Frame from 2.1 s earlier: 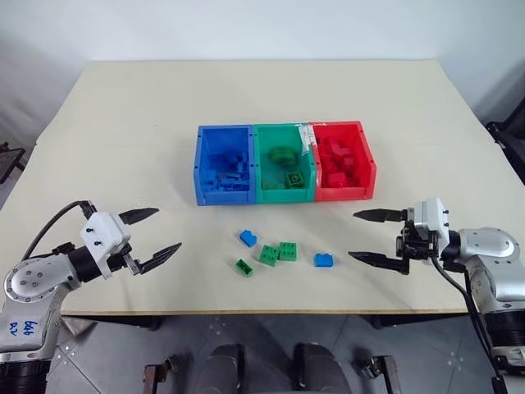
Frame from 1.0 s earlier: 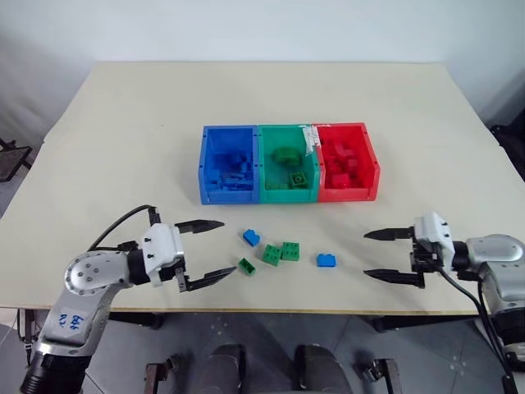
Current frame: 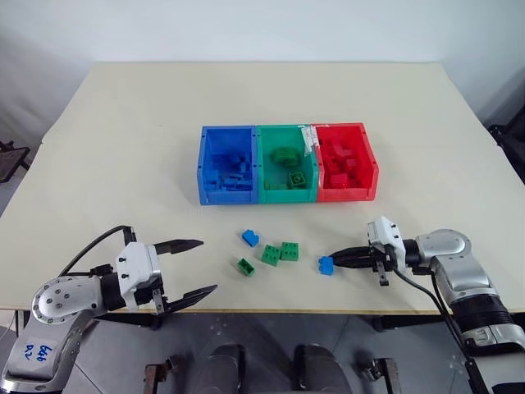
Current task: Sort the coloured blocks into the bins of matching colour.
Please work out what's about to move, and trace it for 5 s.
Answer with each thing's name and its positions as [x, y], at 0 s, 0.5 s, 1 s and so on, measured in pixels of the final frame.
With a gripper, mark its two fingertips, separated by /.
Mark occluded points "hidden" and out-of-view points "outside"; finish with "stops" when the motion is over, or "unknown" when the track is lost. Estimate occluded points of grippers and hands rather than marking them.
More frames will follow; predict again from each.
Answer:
small blue block: [326, 265] [326, 265] [325, 263] [316, 265] [316, 269] [272, 227] [229, 185] [226, 180] [224, 182] [218, 184] [222, 182]
left gripper: [204, 243]/[217, 285] [217, 243]/[229, 287] [234, 244]/[244, 290] [231, 244]/[242, 290] [231, 244]/[240, 290] [194, 239]/[214, 276] [157, 233]/[188, 262] [182, 229]/[208, 262] [215, 228]/[231, 266] [217, 231]/[228, 270] [202, 236]/[218, 275]
right gripper: [328, 257]/[332, 263] [324, 255]/[328, 269] [320, 254]/[322, 277] [311, 253]/[313, 281] [304, 257]/[306, 282] [267, 204]/[263, 224] [230, 150]/[221, 167] [275, 150]/[260, 182] [327, 200]/[321, 235] [321, 228]/[321, 262] [285, 238]/[286, 261]

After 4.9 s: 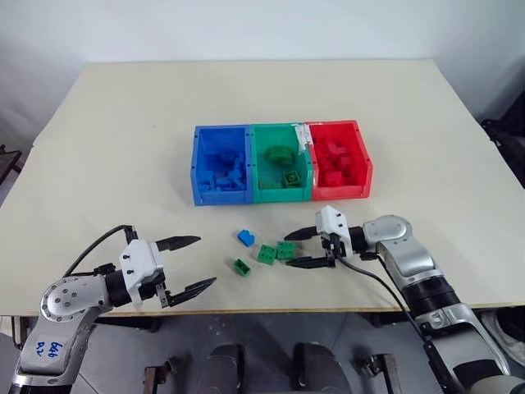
square green block: [285, 250] [289, 241] [279, 195] [267, 175] stops
square green block: [267, 254] [267, 254] [265, 254] [266, 255] [265, 255] [266, 255] [269, 242] [276, 209] [283, 176] [281, 163] [283, 163]
left gripper: [201, 238]/[217, 277] [207, 227]/[224, 266] [212, 218]/[231, 256] [219, 218]/[237, 256] [216, 229]/[231, 269] [192, 247]/[207, 287] [184, 250]/[200, 290] [184, 236]/[203, 273] [184, 221]/[207, 255] [209, 221]/[224, 258] [225, 238]/[231, 277]
right gripper: [284, 239]/[285, 263] [292, 233]/[288, 250] [320, 199]/[312, 221] [353, 192]/[342, 223] [339, 218]/[333, 253] [286, 232]/[282, 267] [274, 233]/[270, 263] [302, 208]/[292, 238] [329, 182]/[314, 213] [355, 200]/[344, 237] [355, 225]/[355, 268]

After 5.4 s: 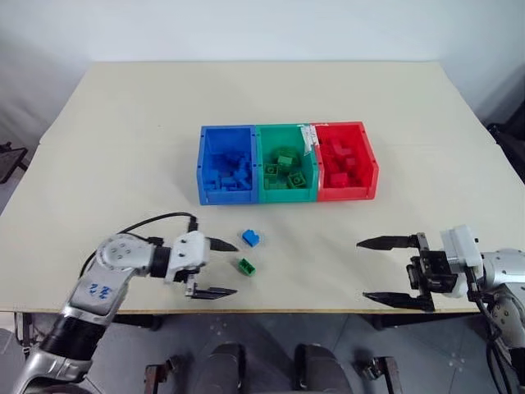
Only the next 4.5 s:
small green block: [247, 267] [248, 264] [261, 194] [272, 154] [275, 167] [276, 173] [277, 172] stops
small blue block: [250, 237] [251, 237] [254, 237] [253, 237] [249, 237] [247, 238] [248, 237] [251, 236] [239, 234] [229, 168]
left gripper: [239, 250]/[237, 291] [251, 257]/[252, 276] [260, 189]/[269, 201] [253, 156]/[267, 173] [214, 185]/[229, 215] [189, 219]/[205, 252] [224, 218]/[239, 251] [246, 221]/[260, 244] [240, 225]/[251, 240] [225, 161]/[241, 173]
right gripper: [356, 245]/[363, 294] [353, 252]/[359, 301] [372, 221]/[360, 259] [377, 201]/[357, 234] [356, 200]/[342, 237] [343, 216]/[339, 258] [349, 230]/[349, 271] [355, 237]/[352, 279] [353, 230]/[349, 272] [350, 199]/[337, 237]

